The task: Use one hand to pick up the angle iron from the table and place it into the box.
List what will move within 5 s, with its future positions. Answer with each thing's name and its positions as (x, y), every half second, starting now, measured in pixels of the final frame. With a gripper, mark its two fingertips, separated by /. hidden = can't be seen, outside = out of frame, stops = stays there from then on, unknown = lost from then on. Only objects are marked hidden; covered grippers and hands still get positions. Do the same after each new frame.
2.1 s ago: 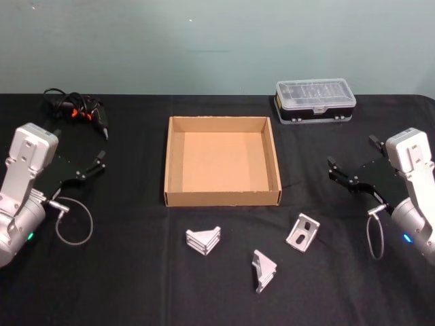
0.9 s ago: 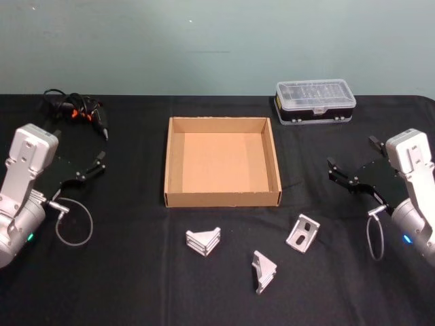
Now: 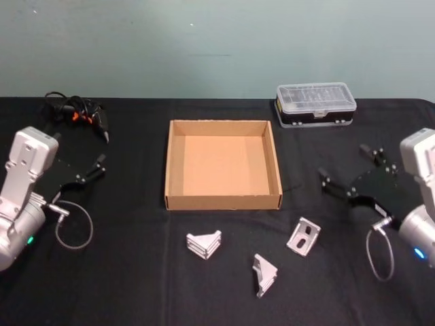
silver metal angle bracket: (303, 233) (303, 233) (303, 233) (303, 233) (303, 233) (303, 233) (302, 234) (284, 211) (261, 183) (239, 154) (235, 154)
robot's right gripper: (324, 170)/(362, 147) (299, 227)/(330, 199) (295, 240)/(324, 212) (295, 241)/(324, 213) (298, 236)/(319, 216) (306, 229)/(314, 222) (310, 227)/(313, 224) (298, 171)/(301, 168) (258, 127)/(260, 124) (239, 137)/(242, 134) (239, 146)/(242, 144)

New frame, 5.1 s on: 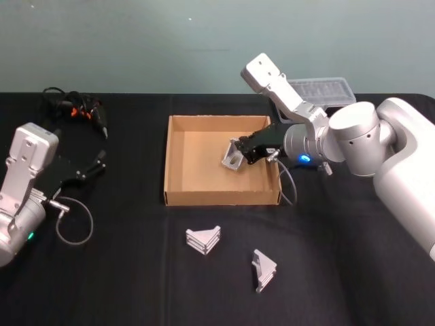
robot's right gripper: (239, 147)/(242, 144) (235, 150)/(244, 141) (229, 155)/(249, 135) (231, 160)/(256, 132) (246, 215)/(271, 182) (261, 268)/(281, 226) (257, 290)/(273, 246) (254, 297)/(270, 254) (253, 297)/(271, 255) (255, 295)/(274, 255) (256, 293)/(272, 257)

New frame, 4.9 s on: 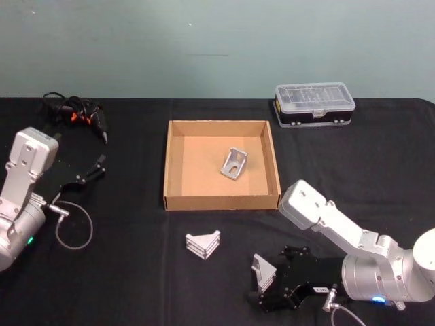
silver metal angle bracket: (264, 271) (262, 272) (260, 253) (250, 203) (235, 167) (218, 163) (215, 163) (212, 169) stops
robot's right gripper: (255, 295)/(273, 256) (258, 286)/(269, 264) (258, 277)/(269, 254) (245, 219)/(256, 198) (225, 179)/(236, 162) (208, 174)/(220, 158) (208, 175)/(219, 159) (204, 180)/(223, 154) (203, 181)/(224, 152) (211, 179)/(233, 148) (219, 202)/(241, 167)

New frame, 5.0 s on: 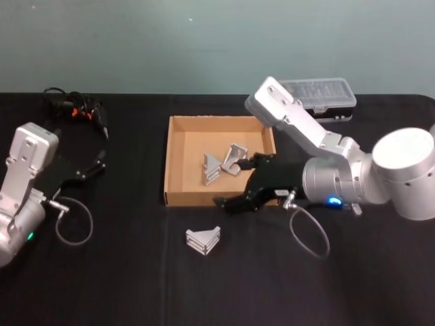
silver metal angle bracket: (204, 240) (204, 240) (204, 240) (204, 240) (204, 240) (204, 240) (204, 240) (204, 240) (204, 240) (204, 240) (207, 219)
robot's right gripper: (219, 202)/(241, 167) (213, 246)/(230, 205) (207, 256)/(224, 215) (206, 258)/(223, 218) (204, 258)/(222, 220) (203, 260)/(221, 222) (199, 262)/(217, 225) (199, 260)/(217, 224) (200, 257)/(215, 227) (203, 251)/(212, 232) (207, 231)/(217, 212)

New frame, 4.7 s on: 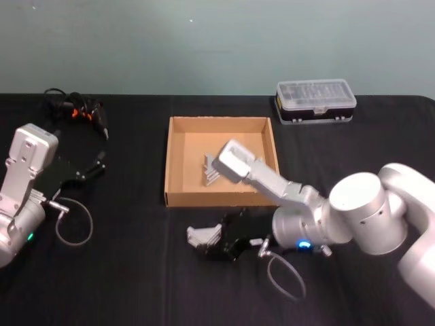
silver metal angle bracket: (205, 238) (209, 206) (219, 160) (217, 153) (214, 146) (213, 141) (212, 144) (212, 148) stops
robot's right gripper: (203, 249)/(213, 230) (208, 216)/(218, 196) (216, 168)/(229, 152) (212, 152)/(225, 138) (209, 149)/(222, 135) (208, 150)/(222, 134) (203, 156)/(227, 130) (204, 156)/(228, 130) (213, 152)/(239, 126) (249, 141)/(285, 117) (277, 154)/(317, 135)

